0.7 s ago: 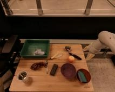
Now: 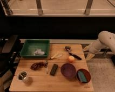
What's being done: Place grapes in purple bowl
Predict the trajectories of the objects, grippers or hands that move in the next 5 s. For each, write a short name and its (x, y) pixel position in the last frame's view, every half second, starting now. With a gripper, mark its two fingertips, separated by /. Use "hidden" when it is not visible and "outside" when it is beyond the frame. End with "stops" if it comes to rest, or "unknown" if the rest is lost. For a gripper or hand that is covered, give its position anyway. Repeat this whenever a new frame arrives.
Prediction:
robot's right gripper: (87, 61)/(83, 51) (87, 61)/(83, 51) (87, 61)/(83, 51) (87, 61)/(83, 51) (86, 60)/(81, 51) (74, 59)/(70, 50) (63, 61)/(57, 52) (61, 61)/(56, 53) (60, 61)/(54, 53) (50, 62)/(44, 55) (45, 66)/(38, 59)

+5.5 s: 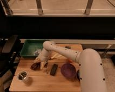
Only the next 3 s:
bunch of dark red grapes: (38, 66) (38, 66) (43, 64) (48, 62) (56, 60) (67, 61) (69, 66)
robot's right gripper: (42, 69)/(35, 62) (40, 69)/(35, 63) (39, 66)/(38, 65) (46, 62)/(45, 61) (58, 58)/(58, 58) (70, 61)/(69, 58) (74, 69)/(72, 60)

